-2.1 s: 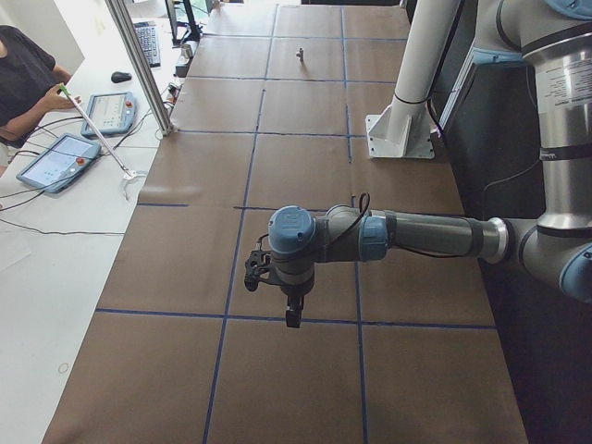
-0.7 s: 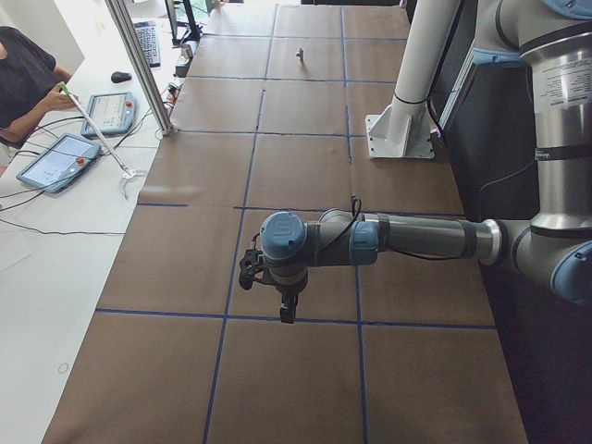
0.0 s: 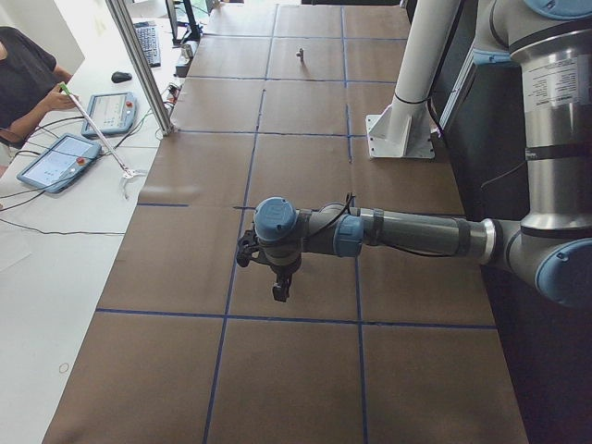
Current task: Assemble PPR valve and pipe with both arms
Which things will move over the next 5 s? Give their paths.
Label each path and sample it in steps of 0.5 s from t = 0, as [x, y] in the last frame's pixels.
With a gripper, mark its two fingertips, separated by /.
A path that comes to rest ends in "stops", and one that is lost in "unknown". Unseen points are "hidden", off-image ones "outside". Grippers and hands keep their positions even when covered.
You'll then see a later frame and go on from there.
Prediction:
white and brass PPR valve: hidden hidden [286, 244] [286, 244] [286, 244] [286, 244] [286, 244] [281, 235] [277, 220] [282, 183] [287, 147]
robot's left gripper: [286, 294]/[294, 264] [288, 267]/[291, 239] [292, 252]/[294, 227] [290, 248]/[293, 225] [288, 250]/[291, 231] [287, 248]/[290, 230] [286, 247]/[289, 230] [287, 244]/[288, 236] [276, 222]/[278, 213] [278, 167]/[279, 160] [291, 133]/[292, 127]

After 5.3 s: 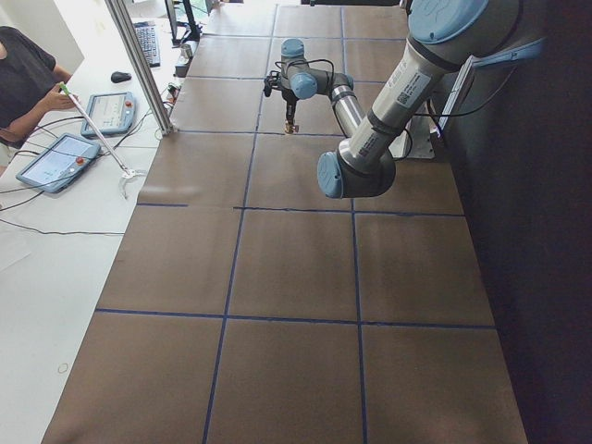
robot's left gripper: [291, 125]/[293, 119] [294, 122]/[295, 116] [295, 122]/[296, 117] [295, 123]/[296, 118] [299, 124]/[299, 118] [299, 125]/[301, 114] [299, 123]/[301, 110] [300, 116]/[302, 101] [307, 121]/[309, 105] stops
robot's right gripper: [312, 7]/[308, 1] [312, 7]/[308, 1] [312, 8]/[308, 2] [312, 8]/[307, 2] [312, 9]/[307, 3] [312, 10]/[307, 4] [312, 11]/[308, 5] [313, 16]/[308, 10] [306, 33]/[303, 27] [299, 50]/[296, 42] [301, 56]/[298, 47]

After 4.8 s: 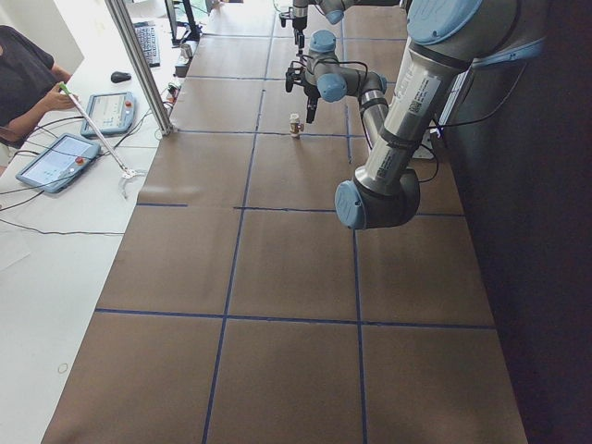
small metal pipe fitting: [300, 55] [300, 55] [300, 55] [299, 58] [297, 73] [294, 88] [293, 98] [294, 103] [294, 108] stops
robot's left gripper: [309, 123]/[312, 106] [309, 123]/[312, 106] [309, 123]/[311, 106] [309, 122]/[311, 105] [310, 125]/[312, 107] [313, 136]/[314, 119] [316, 146]/[317, 128] stops
robot's right gripper: [300, 54]/[297, 46] [302, 57]/[299, 49] [301, 56]/[299, 53] [300, 58]/[299, 56] [300, 79]/[300, 77] [297, 90]/[299, 88] [290, 103]/[292, 100] [292, 108]/[295, 105] stops

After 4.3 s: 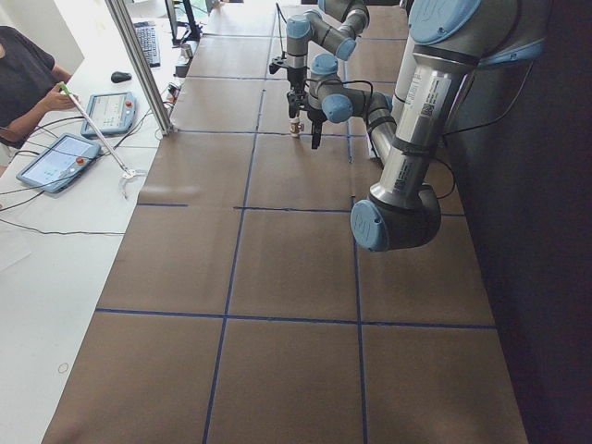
robot's left gripper: [315, 149]/[315, 131] [315, 148]/[315, 130] [315, 148]/[315, 130] [315, 148]/[315, 130] [315, 148]/[315, 130] [315, 147]/[315, 129] [315, 148]/[316, 130] [320, 162]/[320, 144] [321, 182]/[326, 164] [313, 202]/[322, 183] [295, 244]/[307, 220]
robot's right gripper: [296, 111]/[298, 107] [295, 111]/[297, 108] [294, 111]/[296, 108] [294, 112]/[297, 108] [295, 113]/[298, 110] [294, 114]/[298, 109] [293, 109]/[299, 101] [298, 75]/[304, 67] [298, 42]/[301, 33] [302, 13]/[301, 5] [310, 3]/outside

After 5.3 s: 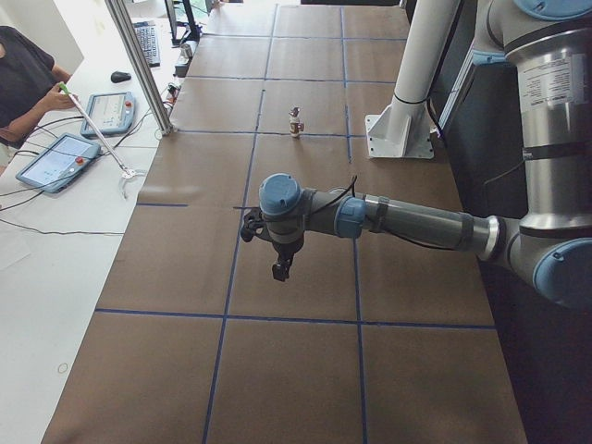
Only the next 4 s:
robot's left gripper: [287, 276]/[298, 247] [292, 300]/[301, 269] [298, 306]/[305, 275] [301, 313]/[307, 280] stops

